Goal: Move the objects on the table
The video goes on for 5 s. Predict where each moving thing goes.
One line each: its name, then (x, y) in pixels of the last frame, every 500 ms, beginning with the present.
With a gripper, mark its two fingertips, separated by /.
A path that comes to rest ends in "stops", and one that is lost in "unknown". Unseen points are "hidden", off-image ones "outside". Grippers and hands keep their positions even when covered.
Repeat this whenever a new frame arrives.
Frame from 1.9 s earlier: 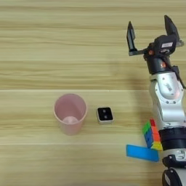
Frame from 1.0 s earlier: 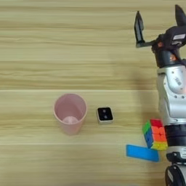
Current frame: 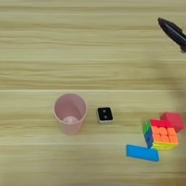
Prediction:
red cube block: (172, 122) (172, 122) (172, 122) (172, 122) (172, 122) (171, 122) (168, 119) (152, 104) (137, 89) (117, 82) (101, 89)
Rubik's cube: (160, 135) (160, 135) (160, 135) (160, 135) (160, 134) (158, 134) (157, 134) stops
black two-finger gripper: (159, 18)/(185, 0) (174, 58)/(185, 33) (178, 90)/(185, 62) (181, 116)/(184, 88) (180, 131)/(180, 105) (174, 130)/(173, 109) (165, 126)/(165, 109) (150, 110)/(150, 95) (134, 95)/(136, 81) (113, 87)/(116, 74) (98, 94)/(100, 80)

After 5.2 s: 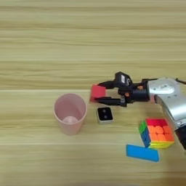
red cube block: (98, 94) (94, 98) (94, 100) stops
black two-finger gripper: (94, 99)/(96, 85) (90, 102)/(94, 90) (89, 103)/(92, 85) (86, 100)/(91, 75) (98, 75)/(105, 49) (133, 83)/(135, 49) (167, 110)/(163, 76) (171, 139)/(160, 103) (169, 145)/(157, 110) (167, 144)/(157, 113) (165, 142)/(156, 116)

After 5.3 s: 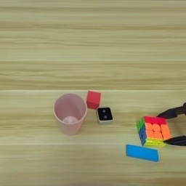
Rubik's cube: (154, 131) (147, 118) (140, 105) (133, 94) (128, 91) (124, 90) stops
black two-finger gripper: (163, 142)/(156, 117) (155, 128)/(150, 105) (146, 114)/(144, 94) (137, 102)/(139, 83) (131, 98)/(133, 80) (126, 99)/(129, 79) (124, 103)/(127, 79) (123, 99)/(127, 74) (123, 92)/(127, 66) (129, 92)/(131, 63) (137, 108)/(135, 76)

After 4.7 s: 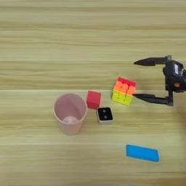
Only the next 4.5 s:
flat blue block: (142, 153) (142, 153) (142, 153) (142, 153) (142, 153) (142, 153) (141, 151) (140, 149) (138, 141) (135, 119)
black two-finger gripper: (132, 95)/(134, 64) (140, 117)/(136, 84) (147, 140)/(139, 104) (154, 162)/(141, 124) (155, 169)/(141, 131) (151, 167)/(141, 138) (148, 161)/(142, 142) (146, 154)/(141, 142) (143, 147)/(140, 135) (138, 125)/(137, 115)

